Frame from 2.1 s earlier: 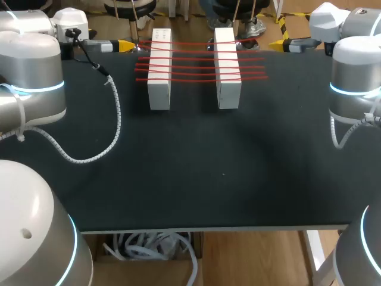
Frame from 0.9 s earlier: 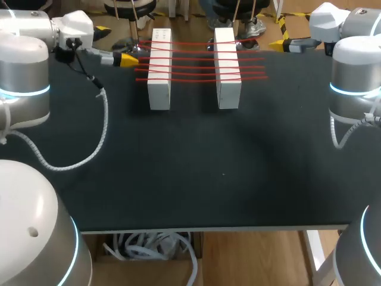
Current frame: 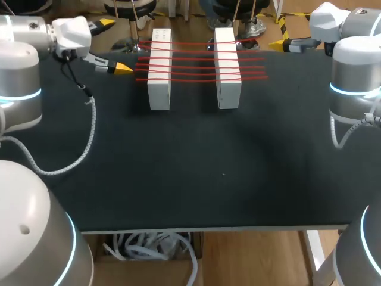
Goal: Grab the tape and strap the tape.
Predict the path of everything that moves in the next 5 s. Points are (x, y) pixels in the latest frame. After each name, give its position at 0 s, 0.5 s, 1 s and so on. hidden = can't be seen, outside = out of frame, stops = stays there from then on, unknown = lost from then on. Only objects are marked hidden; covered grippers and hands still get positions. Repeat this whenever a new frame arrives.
robot's left gripper: (123, 45) (130, 45) (137, 57) (144, 67) (140, 74) (134, 77) (131, 76) (133, 76) (136, 77) (137, 76) (142, 69)

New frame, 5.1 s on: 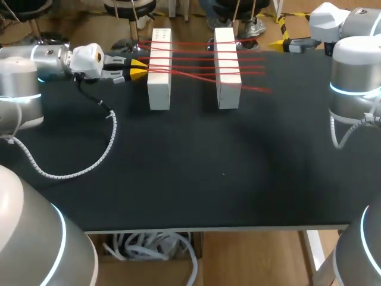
red cable tie: (205, 79) (200, 81) (203, 81) (210, 80) (214, 81) (213, 85) stops
robot's left gripper: (143, 67) (142, 64) (145, 60) (154, 63) (154, 67) (151, 69) stops
robot's right gripper: (289, 31) (289, 31) (289, 31) (289, 31) (289, 31) (289, 31) (289, 31) (305, 29) (316, 52) (313, 69) (312, 71)

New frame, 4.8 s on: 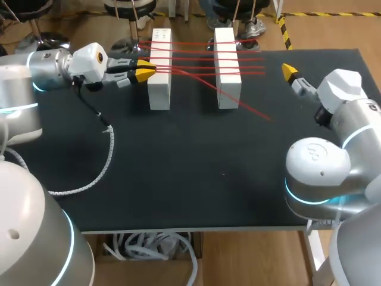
robot's right gripper: (312, 70) (313, 72) (308, 89) (301, 91) (301, 90) (286, 95) (283, 102) (280, 109) (267, 109) (254, 110) (255, 99)

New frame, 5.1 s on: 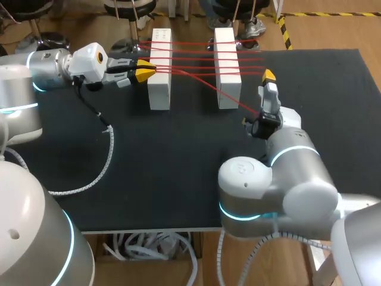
red cable tie: (211, 86) (213, 85) (215, 85) (217, 84) (217, 84) (217, 84) (218, 84) (219, 84) (219, 86) (219, 90) (220, 94)
robot's right gripper: (256, 95) (256, 90) (263, 87) (266, 90) (271, 92) (271, 95) stops

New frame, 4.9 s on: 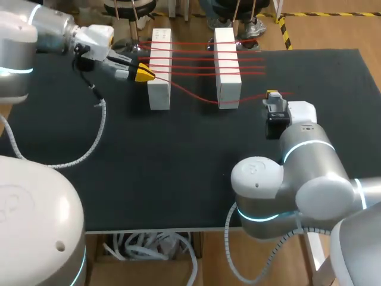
red cable tie: (220, 94) (219, 93) (223, 94) (226, 98) (229, 102) (230, 101) (230, 100) (231, 97) (231, 97) (230, 96) (227, 95)
robot's left gripper: (150, 74) (150, 72) (160, 65) (171, 71) (176, 79) (179, 76) stops
robot's right gripper: (270, 95) (270, 95) (270, 95) (270, 95) (270, 95) (270, 95) (271, 93) (271, 88) (271, 88) (271, 87) (268, 79)

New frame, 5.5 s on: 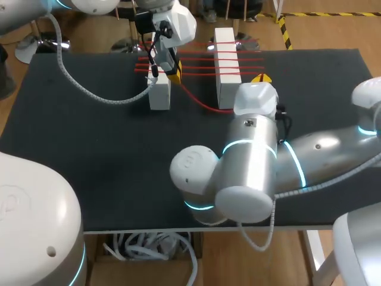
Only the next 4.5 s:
red cable tie: (225, 94) (223, 94) (219, 94) (213, 94) (210, 94) (208, 95) (207, 96) (207, 94) (206, 95) (204, 96)
robot's right gripper: (263, 79) (257, 80) (240, 82) (226, 80) (219, 79) (214, 85) (213, 86) (212, 82) (207, 84) (207, 84)

